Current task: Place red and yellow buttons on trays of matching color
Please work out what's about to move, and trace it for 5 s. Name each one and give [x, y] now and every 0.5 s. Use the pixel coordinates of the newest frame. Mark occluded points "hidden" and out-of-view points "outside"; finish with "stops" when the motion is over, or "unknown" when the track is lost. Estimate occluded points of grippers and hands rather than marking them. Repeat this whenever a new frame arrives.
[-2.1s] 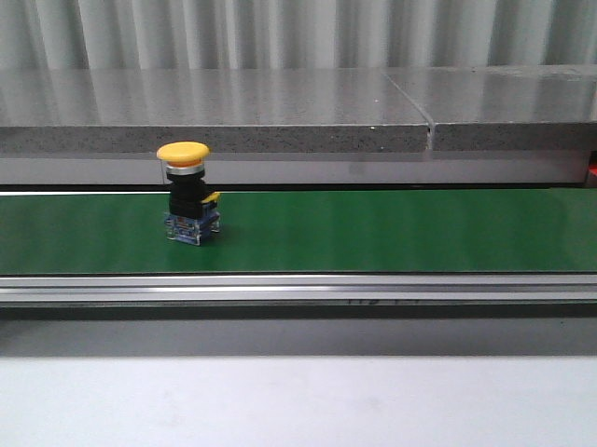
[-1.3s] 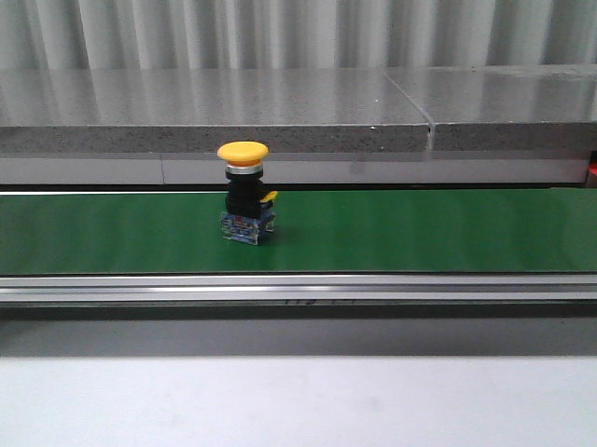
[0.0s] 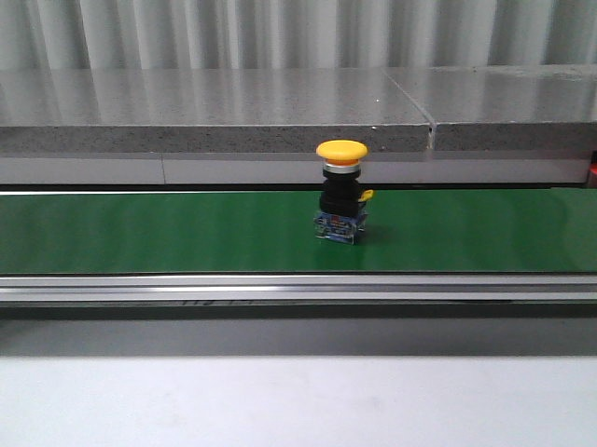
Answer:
yellow push button: [342, 191] [376, 191] [411, 190] [446, 190] [483, 189] [519, 189] [555, 189] [584, 191] [595, 191] [595, 189] hidden

